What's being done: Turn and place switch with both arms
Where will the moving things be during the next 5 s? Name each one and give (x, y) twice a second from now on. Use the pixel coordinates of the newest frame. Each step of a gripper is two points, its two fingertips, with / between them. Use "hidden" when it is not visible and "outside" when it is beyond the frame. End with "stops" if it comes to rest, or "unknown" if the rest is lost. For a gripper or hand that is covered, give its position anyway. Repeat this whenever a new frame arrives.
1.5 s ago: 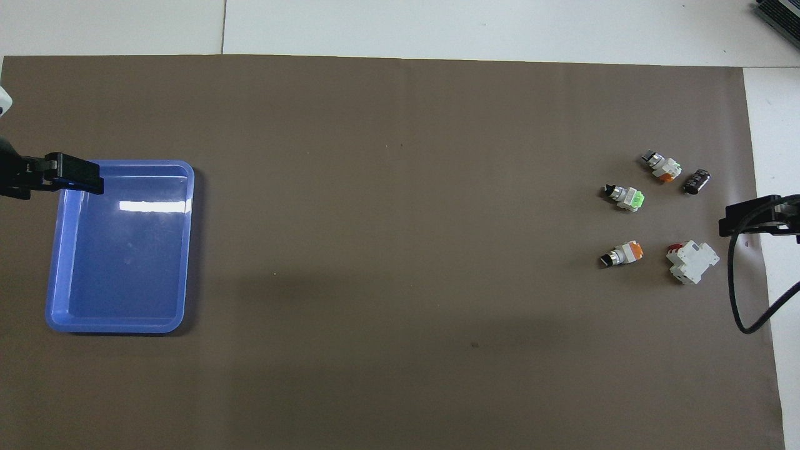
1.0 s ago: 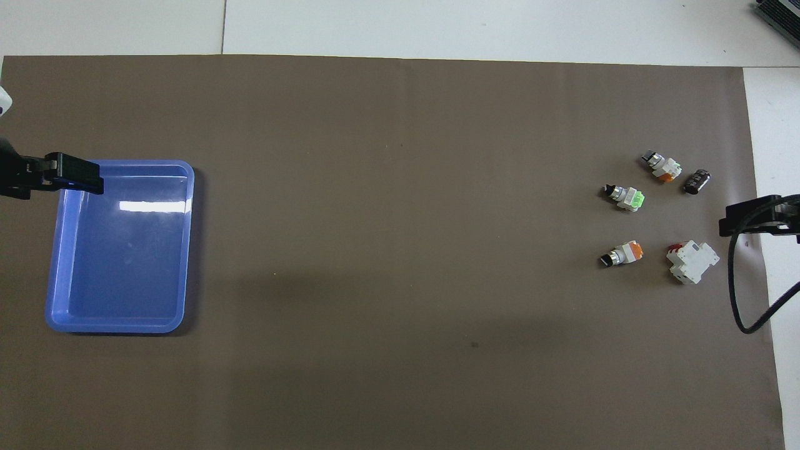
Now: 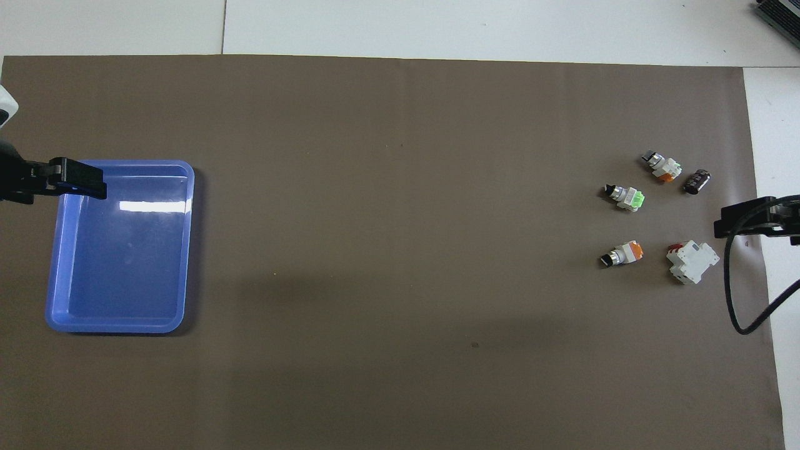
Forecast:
white and orange rotary switch with black knob: (622, 254) (622, 254) (622, 254) (622, 254) (622, 254) (622, 254) (622, 254) (622, 254) (607, 244) (554, 228) (473, 224)
robot's left gripper: (99, 190)/(31, 195) (85, 191)/(16, 198) (85, 191)/(16, 198) (94, 192)/(25, 195) (93, 191)/(23, 194) (88, 190)/(17, 193) (88, 190)/(16, 193) (87, 190)/(16, 193) (86, 190)/(15, 193) (88, 187)/(28, 196) (121, 186)/(79, 202)
robot's right gripper: (791, 236)/(720, 229) (791, 231)/(721, 232) outside/(749, 243) (736, 205)/(705, 246) (658, 207)/(646, 250) (637, 216)/(636, 260) (632, 226)/(635, 268) (627, 236)/(630, 269) (616, 238)/(619, 257) (566, 213)/(569, 235) (481, 215)/(482, 239)

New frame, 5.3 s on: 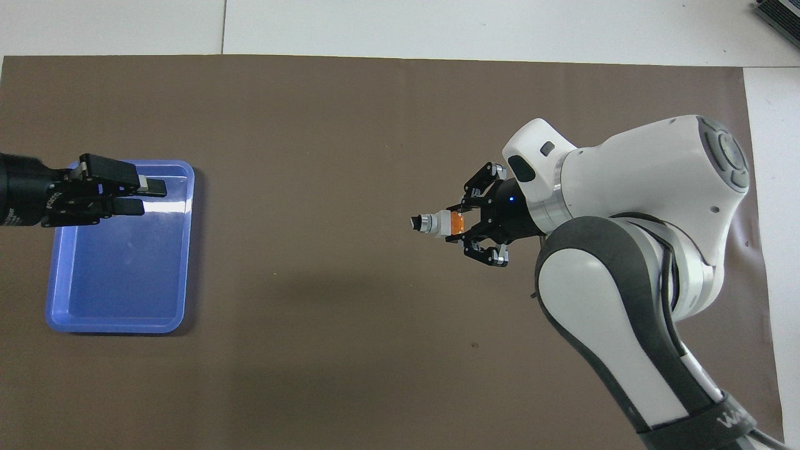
white and orange rotary switch with black knob: (439, 224) (387, 238) (350, 246) (344, 248) (342, 249) (342, 249) (342, 250) (344, 246) (347, 242) (350, 237) (351, 233)
robot's left gripper: (161, 188)/(140, 205) (239, 186)/(228, 206) (285, 211)/(276, 229) (275, 240)/(268, 254) (313, 238)/(307, 250) (317, 239)/(312, 250) (316, 244)/(312, 252) (322, 241)/(320, 245) (321, 237)/(319, 241) (328, 230)/(326, 234) (326, 224)/(325, 230)
robot's right gripper: (451, 212)/(451, 237) (393, 231)/(391, 256) (365, 234)/(362, 260) (357, 237)/(354, 263) (357, 237)/(354, 262) (358, 237)/(354, 263) (357, 238)/(354, 264) (360, 236)/(356, 261) (360, 232)/(355, 258) (366, 227)/(362, 252) (366, 223)/(361, 248)

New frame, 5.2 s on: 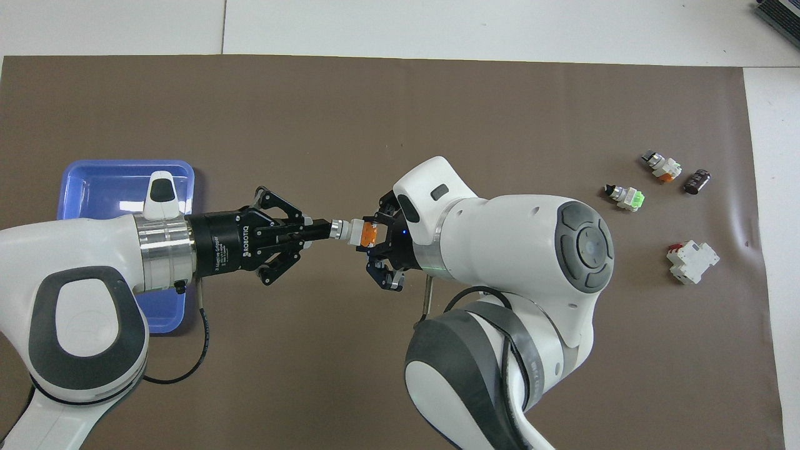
white and orange rotary switch with black knob: (351, 231) (347, 231) (344, 231) (340, 231) (334, 227) (324, 217) (287, 212) (198, 214) (127, 220) (104, 232) (87, 242)
robot's left gripper: (325, 222)/(325, 229) (322, 221)/(322, 227) (318, 222)/(319, 228) (311, 219)/(313, 225) (310, 220)/(312, 226) (292, 206)/(295, 212) (273, 213)/(275, 219) (167, 204)/(167, 210) (80, 209)/(77, 213) (86, 223)/(81, 226) (65, 235)/(60, 237)
robot's right gripper: (366, 221)/(361, 246) (364, 220)/(359, 245) (361, 221)/(356, 246) (355, 219)/(350, 244) (354, 220)/(348, 245) (362, 210)/(351, 268) (460, 172)/(441, 224) (596, 136)/(567, 185) (679, 137)/(632, 174) (753, 167)/(691, 179) outside/(764, 215)

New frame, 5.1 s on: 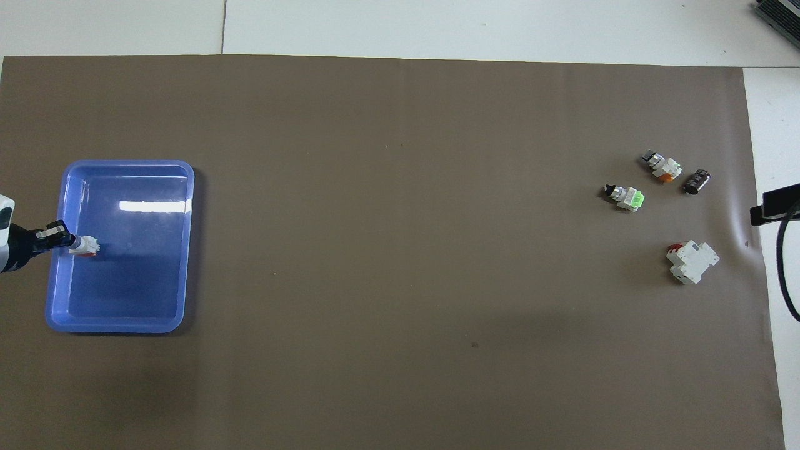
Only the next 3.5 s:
robot's left gripper: (65, 237)/(60, 239) (69, 240)/(65, 242) (79, 232)/(51, 244) (86, 196)/(54, 205) (110, 192)/(72, 197) (91, 190)/(50, 194) (78, 189)/(9, 194) (75, 172)/outside
robot's right gripper: outside/(757, 216) outside/(730, 221) outside/(730, 224) (799, 231)/(729, 224) (799, 231)/(729, 225) (799, 231)/(729, 225) (799, 231)/(729, 224) (786, 224)/(717, 218)

